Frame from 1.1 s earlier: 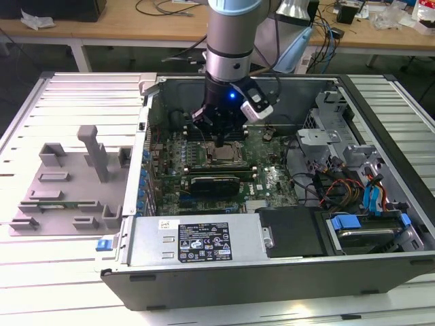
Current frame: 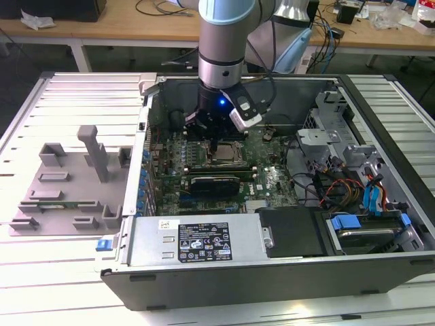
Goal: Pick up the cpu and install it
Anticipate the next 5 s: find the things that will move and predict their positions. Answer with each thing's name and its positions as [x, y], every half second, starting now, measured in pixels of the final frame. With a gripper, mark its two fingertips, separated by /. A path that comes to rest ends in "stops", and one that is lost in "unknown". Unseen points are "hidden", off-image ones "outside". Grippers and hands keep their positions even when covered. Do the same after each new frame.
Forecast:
gripper: [214, 150]/[213, 150] [213, 152]/[213, 152] [211, 153]/[211, 153] [211, 154]/[211, 154] [211, 154]/[211, 154] [211, 153]/[211, 153] [211, 151]/[211, 151] [211, 150]/[211, 150] [211, 148]/[211, 148] [212, 142]/[211, 142] [212, 141]/[212, 141]

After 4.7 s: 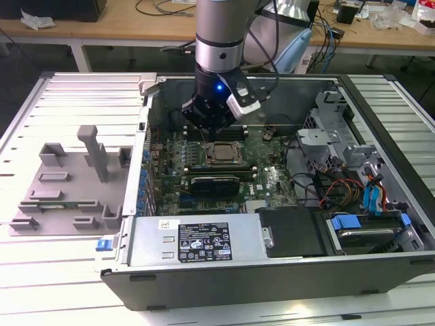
gripper: [212, 141]/[212, 141] [215, 141]/[215, 141] [228, 141]/[227, 141] [228, 141]/[228, 141] [228, 137]/[228, 137] [226, 137]/[225, 137] [225, 137]/[225, 137] [225, 137]/[225, 137] [219, 137]/[219, 137] [218, 137]/[218, 137] [213, 137]/[212, 137]

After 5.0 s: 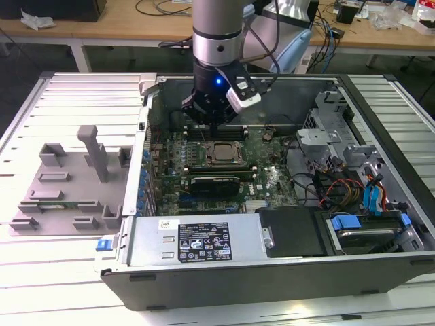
metal CPU socket lever: [203, 134] [203, 134] [203, 134] [203, 134] [203, 134] [205, 134] [208, 134] [211, 134] [214, 135] [218, 136] [219, 137]
gripper: [213, 137]/[212, 137] [197, 138]/[197, 138] [193, 135]/[192, 135] [192, 128]/[191, 128] [191, 125]/[191, 125] [197, 125]/[197, 125] [209, 127]/[208, 127] [214, 129]/[214, 129] [220, 131]/[220, 131] [221, 132]/[221, 132] [221, 135]/[221, 135]

